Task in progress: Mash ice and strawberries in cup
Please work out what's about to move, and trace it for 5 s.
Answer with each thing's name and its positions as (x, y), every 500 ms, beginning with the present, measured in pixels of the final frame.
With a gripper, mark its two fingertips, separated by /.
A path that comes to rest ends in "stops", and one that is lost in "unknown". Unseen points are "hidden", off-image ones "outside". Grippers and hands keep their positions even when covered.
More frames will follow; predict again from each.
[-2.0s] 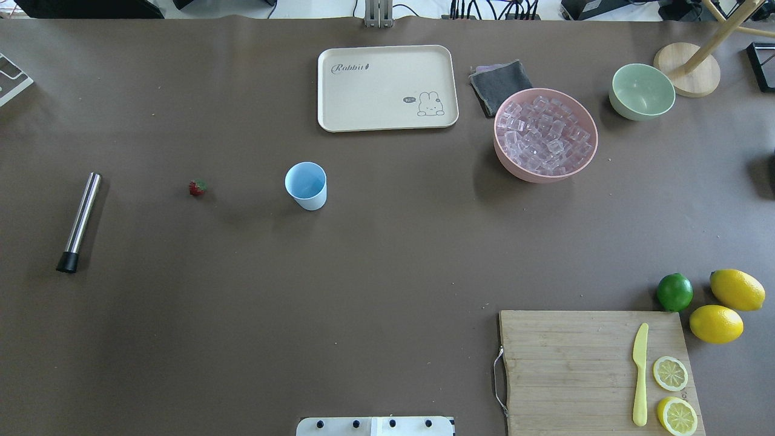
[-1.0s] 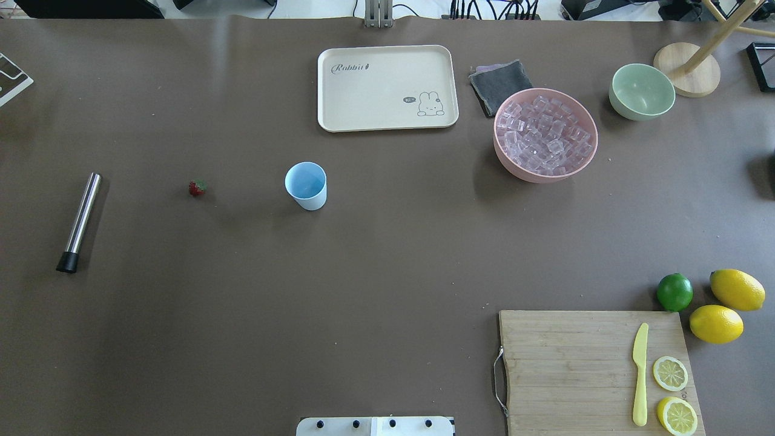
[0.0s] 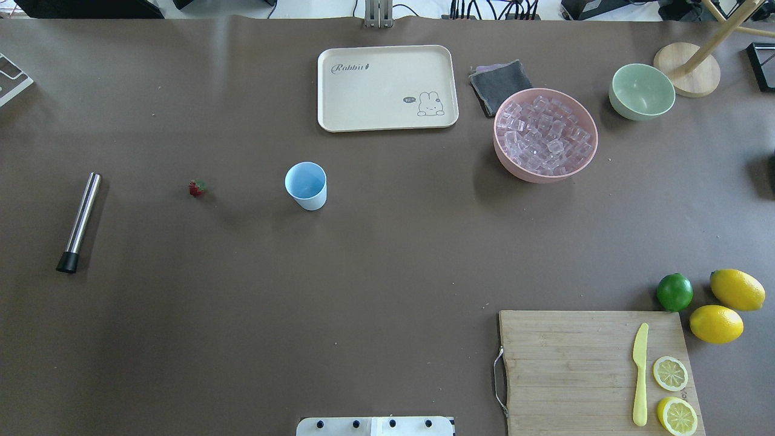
robot's right gripper: outside outside outside (710, 129)/(750, 104) (623, 150)/(656, 118) (570, 151)/(599, 117) (556, 144)/(588, 113) (552, 143)/(582, 117) (547, 145)/(575, 120) (543, 153)/(565, 135) (547, 152)/(560, 142)

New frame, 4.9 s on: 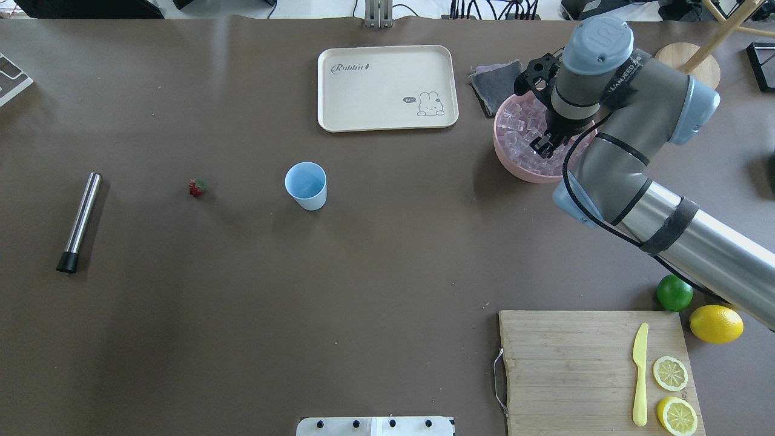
clear ice cube: (555, 147) (557, 141) (507, 133) (425, 134) (368, 140) hidden hidden hidden hidden (310, 189) (310, 189)
robot's right gripper: (546, 153)/(561, 141) (549, 145)/(558, 138) (505, 131)/(517, 127) (415, 131)/(428, 131) (345, 139)/(358, 140) (319, 155)/(332, 157) (308, 171)/(320, 173) (305, 170)/(317, 172) (299, 168)/(320, 171) (308, 156)/(357, 159) (430, 143)/(477, 133)

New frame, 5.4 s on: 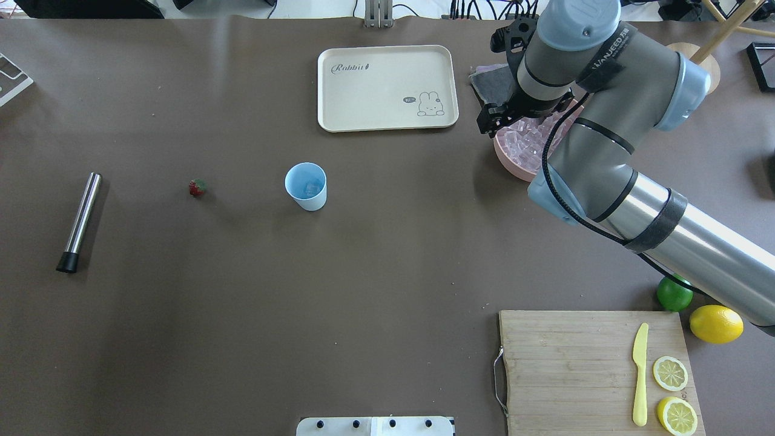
robot's right gripper: (492, 132)/(535, 120) (526, 131)/(564, 115) (534, 141)/(568, 117) (538, 141)/(565, 119) (545, 136)/(557, 127) (539, 131)/(552, 120) (531, 125)/(545, 115) (525, 135)/(545, 120) (522, 137)/(544, 120) (525, 131)/(536, 123) (528, 125)/(538, 119)

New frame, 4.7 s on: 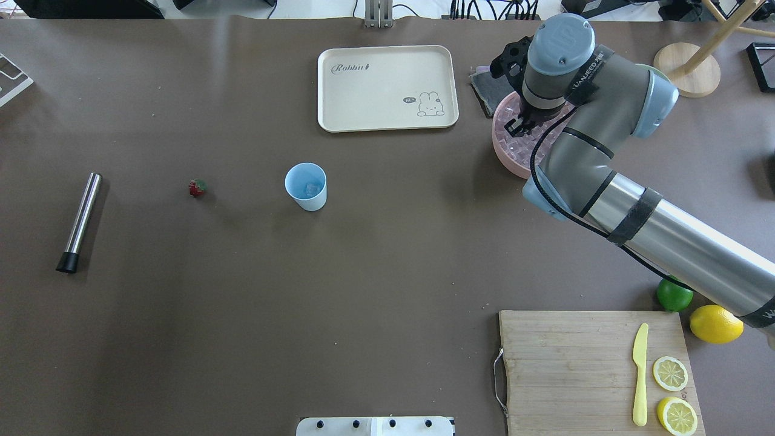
clear ice cube: (528, 132) (531, 122) (484, 119) (353, 138) hidden hidden (311, 187) stops
robot's right gripper: (526, 130)/(536, 122) (529, 122)/(538, 115) (473, 116)/(485, 114) (343, 130)/(355, 132) (300, 158)/(312, 160) (293, 171)/(307, 174) (310, 157)/(358, 159) (422, 137)/(469, 129) (505, 130)/(547, 113) (532, 137)/(566, 116) (538, 140)/(566, 121)

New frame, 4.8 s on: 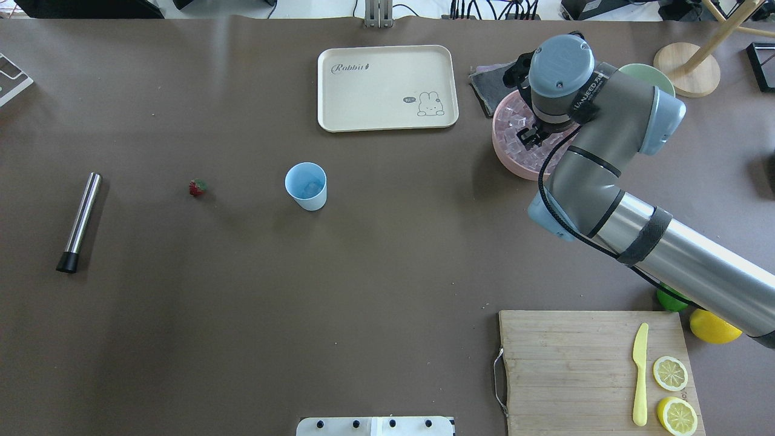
clear ice cube: (539, 143) (537, 143) (533, 139) (522, 124) (474, 118) (365, 141) hidden hidden (310, 190) stops
robot's left gripper: outside outside outside outside outside outside outside outside outside outside outside/(34, 119)
robot's right gripper: (537, 141)/(568, 121) (539, 139)/(562, 124) (538, 134)/(551, 126) (533, 119)/(545, 111) (482, 108)/(496, 104) (363, 131)/(378, 132) (306, 155)/(321, 157) (300, 167)/(315, 169) (287, 167)/(328, 173) (367, 157)/(415, 159) (557, 106)/(603, 103)

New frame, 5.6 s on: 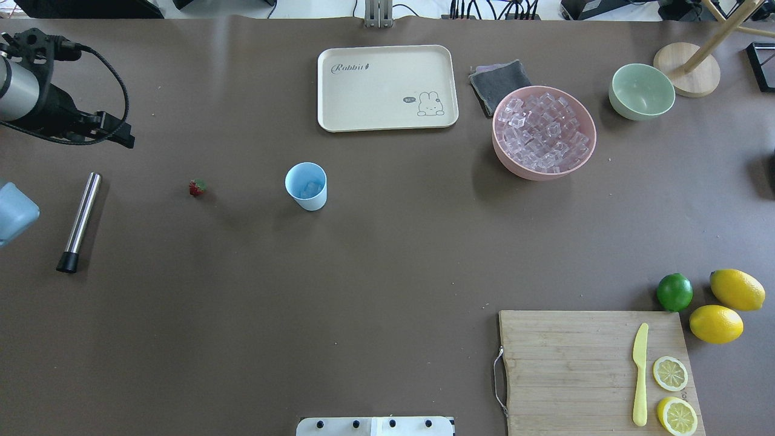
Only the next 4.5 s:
red strawberry: (197, 188) (197, 188) hidden (197, 188) (197, 188) (197, 188) (201, 179) (207, 164) (249, 148) (283, 136)
robot's left gripper: (86, 139)/(132, 144) (149, 186)/(192, 192) (173, 192)/(210, 199) (173, 178)/(209, 186) (178, 176)/(210, 183) (180, 179)/(212, 186) (190, 184)/(205, 187) (198, 165)/(212, 168) (238, 120)/(253, 122) (286, 142)/(301, 142)

